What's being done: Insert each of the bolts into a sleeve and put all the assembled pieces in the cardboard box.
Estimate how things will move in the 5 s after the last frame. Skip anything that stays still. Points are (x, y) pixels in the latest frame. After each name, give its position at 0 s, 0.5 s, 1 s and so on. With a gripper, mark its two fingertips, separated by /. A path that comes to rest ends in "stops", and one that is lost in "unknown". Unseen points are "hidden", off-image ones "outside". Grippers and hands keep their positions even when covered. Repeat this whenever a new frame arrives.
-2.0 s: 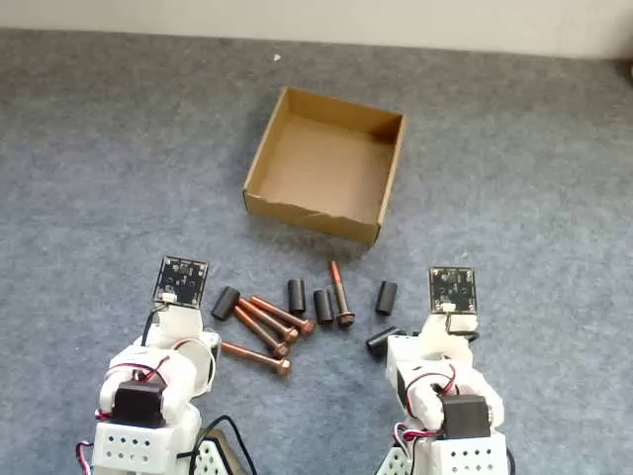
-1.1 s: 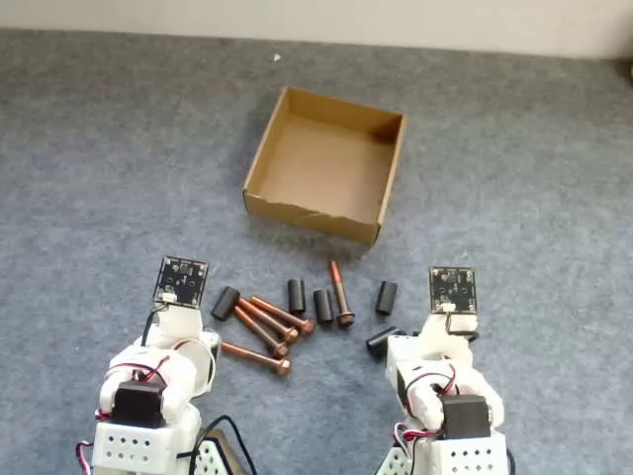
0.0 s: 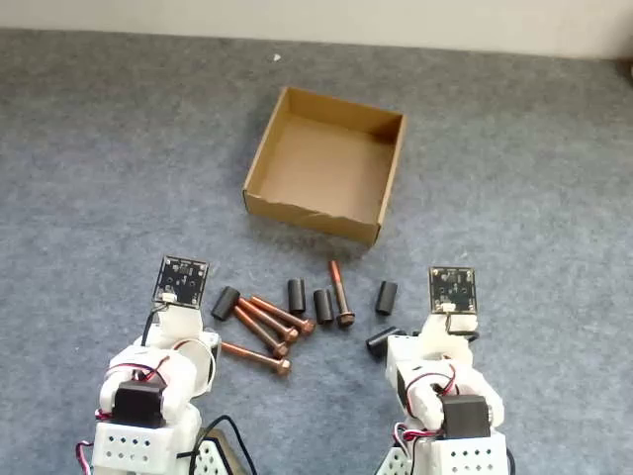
black sleeve: (387, 298) (387, 298) (387, 298) hidden (385, 295) (378, 282) hidden hidden hidden hidden hidden
left gripper: (191, 334)/(201, 336) (191, 334)/(201, 336) (191, 334)/(201, 336) (191, 334)/(201, 336) (191, 334)/(201, 336) (192, 328)/(204, 332) (196, 293)/(219, 308) (229, 301)/(246, 327) (257, 333)/(262, 361) (262, 341)/(264, 367) (263, 342)/(265, 356)
right gripper: (424, 339)/(434, 339) (405, 315)/(425, 316) (398, 300)/(424, 302) (376, 294)/(404, 298) (373, 292)/(397, 296) (377, 277)/(395, 282) (410, 272)/(425, 281) (423, 270)/(437, 281) stops

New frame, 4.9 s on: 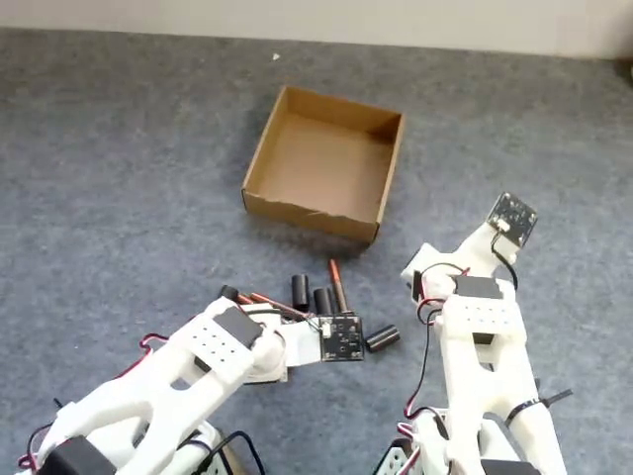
copper bolt: hidden hidden hidden (233, 240) (225, 200) (270, 203) (280, 211) (290, 220) (300, 229) (304, 237) (309, 251)
black sleeve: hidden hidden hidden (381, 253) (303, 261) (293, 251) (295, 251) (297, 251) (300, 251) (303, 254) (309, 258)
left gripper: (264, 345)/(265, 359) (259, 331)/(262, 343) (262, 292)/(271, 303) (228, 232)/(246, 237) (217, 199)/(238, 198) (263, 202)/(285, 201) (272, 209)/(294, 210) (282, 216)/(303, 220) (291, 224)/(313, 230) (295, 228)/(318, 238) (281, 236)/(314, 252)
right gripper: (423, 270)/(437, 281) (423, 270)/(437, 281) (428, 256)/(443, 266) (370, 251)/(389, 251) (289, 263)/(313, 247) (282, 257)/(299, 234) (283, 257)/(302, 236) (285, 256)/(306, 238) (286, 255)/(310, 240) (288, 255)/(315, 239) (294, 256)/(323, 240)

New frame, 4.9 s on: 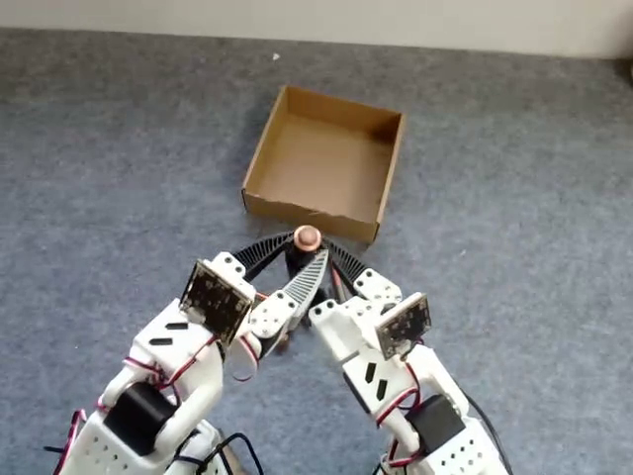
copper bolt: (307, 248) (320, 259) (347, 257) (348, 217) (355, 175) stops
black sleeve: (306, 256) (320, 264) (347, 263) (348, 223) (355, 180) hidden hidden (359, 177) stops
left gripper: (295, 234)/(327, 250) (228, 247)/(260, 258) (165, 266)/(191, 271) (158, 295)/(182, 299) (162, 307)/(185, 311) (162, 308)/(186, 312) (162, 308)/(186, 312) (162, 308)/(186, 312) (162, 308)/(186, 312) (162, 308)/(186, 312) (197, 311)/(213, 323)
right gripper: (291, 255)/(320, 239) (305, 260)/(333, 244) (331, 255)/(361, 246) (332, 218)/(362, 209) (342, 176)/(367, 171) (344, 172)/(372, 170) (329, 224)/(360, 222) (310, 295)/(337, 289) (313, 283)/(336, 278) (316, 270)/(335, 267) (346, 251)/(365, 254)

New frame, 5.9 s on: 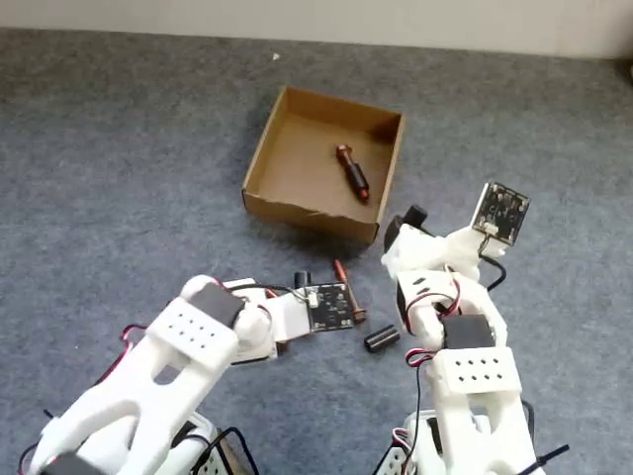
copper bolt: (253, 334) hidden hidden hidden hidden (251, 235) (269, 227) (286, 234) (297, 246) (306, 258) (318, 253)
black sleeve: (412, 221) (413, 221) (413, 221) (372, 239) (331, 257) (296, 269) (294, 265) (295, 264) (298, 265) (303, 265) (316, 258)
left gripper: (259, 318)/(261, 344) (260, 320)/(262, 340) (260, 322)/(262, 335) (250, 288)/(259, 298) (239, 254)/(256, 261) (242, 228)/(266, 230) (261, 217)/(285, 221) (277, 223)/(302, 230) (289, 233)/(313, 244) (300, 244)/(323, 257) (264, 253)/(291, 270)
right gripper: (399, 218)/(418, 230) (399, 218)/(419, 230) (400, 218)/(419, 230) (358, 239)/(380, 243) (317, 260)/(341, 256) (281, 276)/(307, 264) (280, 272)/(304, 256) (281, 271)/(305, 255) (283, 271)/(310, 255) (286, 270)/(315, 254) (299, 259)/(329, 247)

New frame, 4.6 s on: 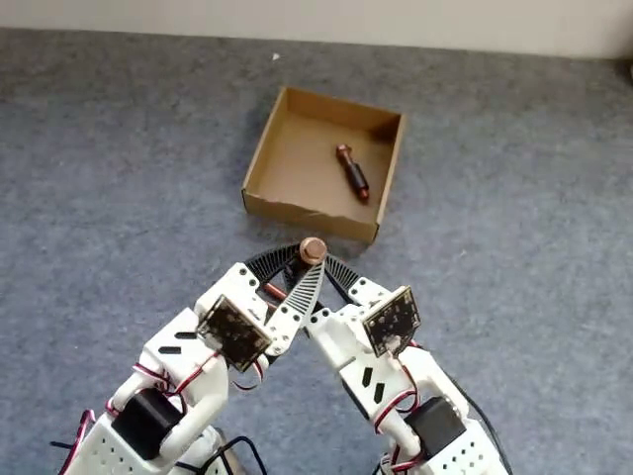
copper bolt: (308, 260) (321, 251) (335, 241) (336, 198) hidden hidden (351, 201) stops
black sleeve: (304, 265) (319, 256) (334, 246) (336, 203) hidden hidden (350, 199) stops
left gripper: (302, 246)/(324, 260) (255, 255)/(282, 273) (208, 264)/(240, 285) (185, 258)/(224, 272) (168, 254)/(211, 260) (158, 257)/(201, 262) (154, 258)/(196, 263) (143, 258)/(185, 260) stops
right gripper: (287, 270)/(316, 254) (302, 257)/(332, 245) (317, 243)/(348, 236) (320, 202)/(349, 197) (331, 189)/(356, 186) (317, 231)/(343, 227) (288, 283)/(318, 275) (291, 298)/(319, 290) (294, 291)/(319, 284) (296, 284)/(320, 278) (302, 276)/(323, 271)

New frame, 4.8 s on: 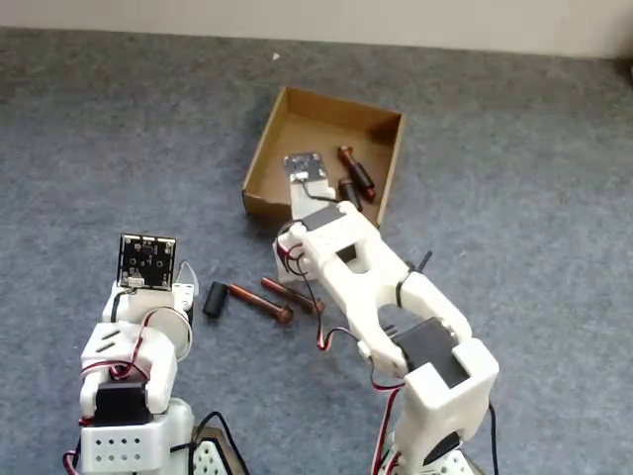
copper bolt: (260, 303) (260, 303) (260, 303) (260, 303) (260, 303) (260, 303) hidden hidden hidden hidden (235, 230)
black sleeve: hidden hidden hidden (379, 248) (422, 227) (431, 227) (431, 227) (431, 227) (416, 231) (379, 242) (342, 252)
left gripper: (143, 258)/(185, 260) (143, 258)/(185, 260) (144, 258)/(186, 261) (176, 263)/(213, 277) (235, 275)/(246, 308) (256, 284)/(257, 315) (257, 286)/(258, 310) (259, 287)/(259, 305) (254, 277)/(259, 290) (242, 251)/(255, 260) (229, 225)/(251, 231)
right gripper: (298, 280)/(320, 274) (308, 271)/(326, 267) (315, 255)/(334, 252) (369, 249)/(389, 251) (409, 225)/(429, 236) (418, 224)/(438, 236) (418, 224)/(438, 236) (418, 224)/(438, 236) (403, 229)/(424, 238) (366, 242)/(389, 245) (328, 255)/(354, 251)

